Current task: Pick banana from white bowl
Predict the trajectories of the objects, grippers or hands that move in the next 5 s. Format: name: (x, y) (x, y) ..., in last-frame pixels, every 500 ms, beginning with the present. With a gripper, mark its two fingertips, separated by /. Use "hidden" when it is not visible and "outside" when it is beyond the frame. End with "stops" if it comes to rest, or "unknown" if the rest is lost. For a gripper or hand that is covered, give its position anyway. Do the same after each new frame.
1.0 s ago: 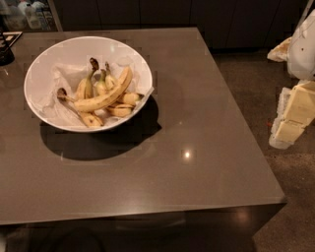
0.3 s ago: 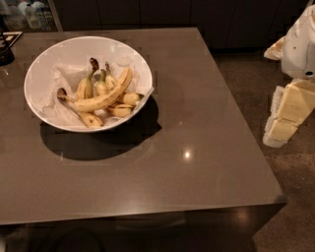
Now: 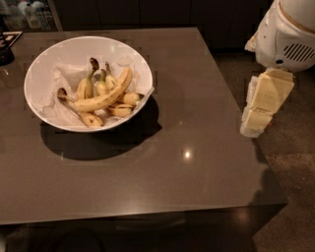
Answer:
robot gripper: (254, 130)/(249, 134) (216, 120)/(212, 127) (201, 116)/(198, 123) (171, 108)/(167, 111) (145, 107)/(139, 101) (133, 109)/(125, 96) (125, 110)/(115, 94) (118, 110)/(108, 94) (113, 110)/(102, 94) (114, 113)/(104, 96) (116, 117)/(105, 99)

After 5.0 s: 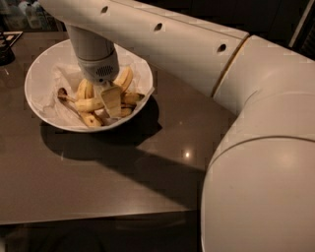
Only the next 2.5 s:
long yellow banana: (102, 95) (102, 96) (101, 94) (99, 84) (98, 80) (104, 94)
robot gripper: (116, 117)/(105, 99) (113, 113)/(106, 101) (112, 110)/(106, 99) (111, 102)/(105, 90) (111, 101)/(105, 88) (116, 117)/(111, 103)

